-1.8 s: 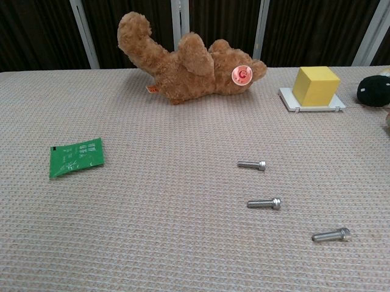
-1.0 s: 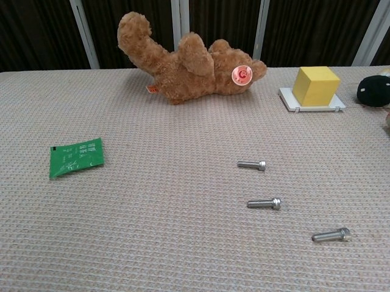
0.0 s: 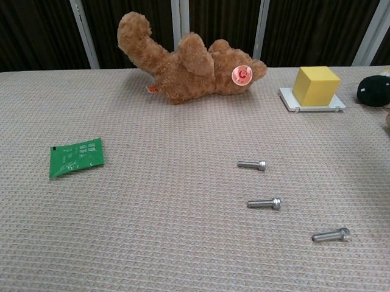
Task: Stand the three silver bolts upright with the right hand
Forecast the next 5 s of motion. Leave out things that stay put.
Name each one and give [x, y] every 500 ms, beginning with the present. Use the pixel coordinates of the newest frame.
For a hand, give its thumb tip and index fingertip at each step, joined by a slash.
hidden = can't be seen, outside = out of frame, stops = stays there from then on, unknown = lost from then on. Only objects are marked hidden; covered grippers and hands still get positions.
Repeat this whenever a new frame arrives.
silver bolt: [252, 165] [252, 165] [252, 165] [252, 165] [252, 165] [252, 165] [252, 164] [252, 163] [251, 161] [248, 156] [245, 153]
right robot hand: outside [262, 150]/[257, 109] [243, 155]/[245, 130] [237, 162]/[240, 146] [237, 167]/[239, 156] [238, 166]/[241, 158] [241, 166]/[244, 159] [243, 166]/[247, 160] [241, 163]/[245, 158] [238, 157]/[242, 151] [237, 152]/[241, 147]

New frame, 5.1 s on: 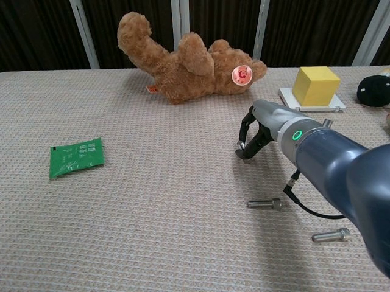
right robot hand: [236, 151]/[241, 146] [238, 151]/[242, 145] [240, 152]/[244, 146] [242, 152]/[244, 147] [239, 145]/[239, 130] [265, 159]/[258, 130] [273, 188]/[263, 151] [267, 211]/[258, 177] [264, 214]/[259, 188] [259, 211]/[257, 192] [257, 208]/[256, 195]

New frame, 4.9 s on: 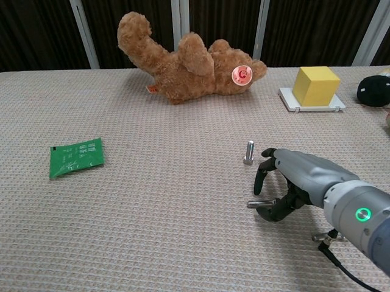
silver bolt: [265, 204] [265, 204] [264, 204] [264, 206] [263, 204] [263, 199] [263, 191] [264, 184] [268, 181] stops
right robot hand: [257, 208]/[257, 194] [255, 207]/[256, 198] [252, 207]/[254, 200] [252, 209]/[254, 202] [251, 207]/[253, 200] [251, 198]/[254, 192] [254, 189]/[257, 183] [257, 181]/[261, 175] [262, 177]/[266, 171] [267, 178]/[269, 172] [270, 179]/[271, 173]

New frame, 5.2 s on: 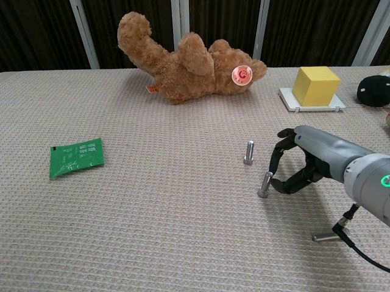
silver bolt: [332, 235] [332, 235] [332, 235] [332, 235] [332, 235] [332, 235] [333, 236] [334, 237] [329, 234] [317, 223] [310, 212]
right robot hand: [271, 180]/[272, 174] [278, 181]/[275, 169] [312, 207]/[304, 192] [324, 235]/[314, 217] [320, 243]/[313, 229] [320, 245]/[316, 234] [321, 244]/[319, 233] [321, 242]/[321, 234] [316, 237]/[316, 229] [305, 221]/[305, 214] [305, 209]/[306, 201]

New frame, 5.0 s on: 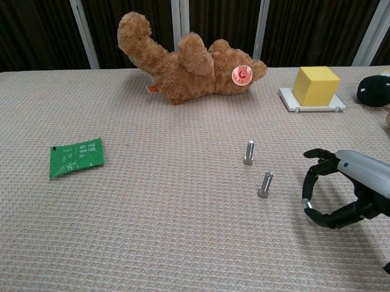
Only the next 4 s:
right robot hand: [305, 209]/[306, 201] [308, 209]/[310, 200] [308, 205]/[310, 196] [309, 204]/[310, 195] [310, 206]/[311, 197] [313, 208]/[313, 200] [315, 208]/[315, 200] [321, 211]/[311, 188] outside

